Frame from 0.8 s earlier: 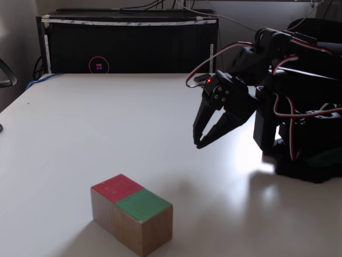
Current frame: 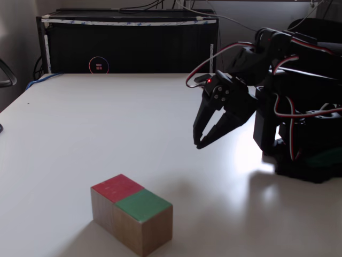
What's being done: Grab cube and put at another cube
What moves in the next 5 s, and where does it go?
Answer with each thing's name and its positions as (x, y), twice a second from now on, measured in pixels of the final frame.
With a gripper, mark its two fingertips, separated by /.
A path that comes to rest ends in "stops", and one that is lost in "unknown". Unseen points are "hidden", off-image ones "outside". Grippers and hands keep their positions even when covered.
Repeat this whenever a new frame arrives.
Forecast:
green-topped wooden cube: (144, 221) (144, 221) (144, 221) (144, 221) (144, 221) (144, 221) (144, 221) (143, 222) (145, 210) (148, 192) (143, 167)
gripper: (198, 148)/(198, 148) (188, 142)/(188, 141) (183, 115)/(176, 112) (174, 134)/(136, 135) (179, 174)/(137, 193) (170, 196)/(126, 221) (167, 222)/(124, 250) (163, 215)/(119, 242) (160, 216)/(129, 235) (157, 205)/(126, 221) (161, 163)/(128, 171)

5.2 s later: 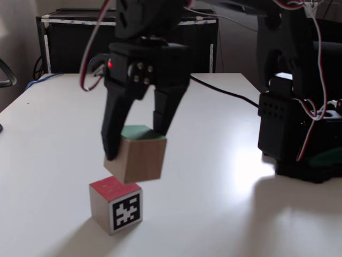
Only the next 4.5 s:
green-topped wooden cube: (135, 154) (126, 146) (119, 151) (117, 162) (115, 169) stops
gripper: (151, 154)/(117, 161) (141, 148)/(107, 153) (135, 152)/(102, 158) (135, 163)/(101, 171) (133, 167)/(94, 176) (138, 157)/(89, 168) (193, 83)/(149, 67) (183, 81)/(182, 79) (192, 144)/(192, 144) (197, 147)/(197, 147)

